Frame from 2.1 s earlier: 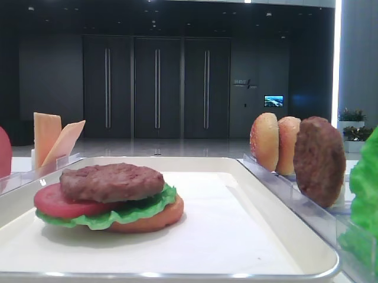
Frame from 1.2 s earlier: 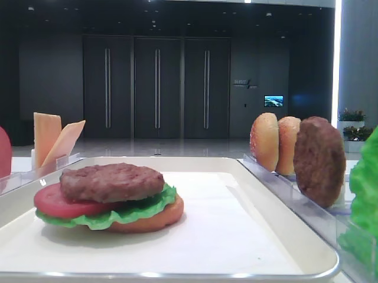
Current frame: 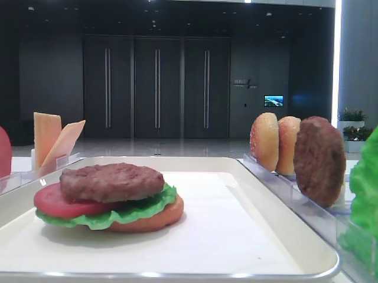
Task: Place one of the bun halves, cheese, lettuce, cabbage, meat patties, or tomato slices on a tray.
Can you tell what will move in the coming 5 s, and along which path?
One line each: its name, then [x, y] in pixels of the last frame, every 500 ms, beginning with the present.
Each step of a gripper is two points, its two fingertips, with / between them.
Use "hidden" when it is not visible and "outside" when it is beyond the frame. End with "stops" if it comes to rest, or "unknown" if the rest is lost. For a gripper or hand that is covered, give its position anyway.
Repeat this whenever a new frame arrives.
orange cheese slice: [61, 147] [61, 147] [61, 147] [61, 147] [61, 147] [61, 147] [60, 146] [59, 144] [53, 136] [44, 122] [52, 104]
robot's left gripper: outside outside outside [27, 89]/[68, 86] [48, 101]/[89, 98] [59, 124]/[98, 119] [61, 139]/[93, 136] [67, 140]/[68, 140] [74, 98]/[75, 98] [83, 99]/[84, 99] [17, 85]/[19, 85]

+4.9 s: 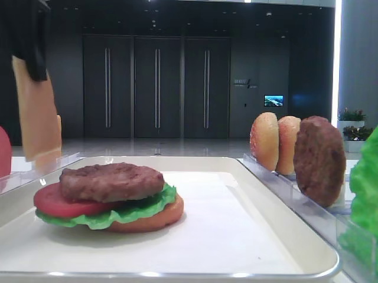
orange cheese slice: [37, 113] [99, 80] [139, 94] [127, 110] [115, 120] [110, 133] [106, 139] [96, 153] [87, 173] stops
robot's left gripper: [32, 93]/[34, 93] [93, 63]/[95, 61] [131, 77]/[133, 75] [121, 91]/[123, 90] [112, 102]/[114, 100] [107, 120]/[108, 118] [101, 124]/[104, 122] [81, 138]/[112, 114] [47, 144]/[91, 111] [5, 78]/[52, 61] outside

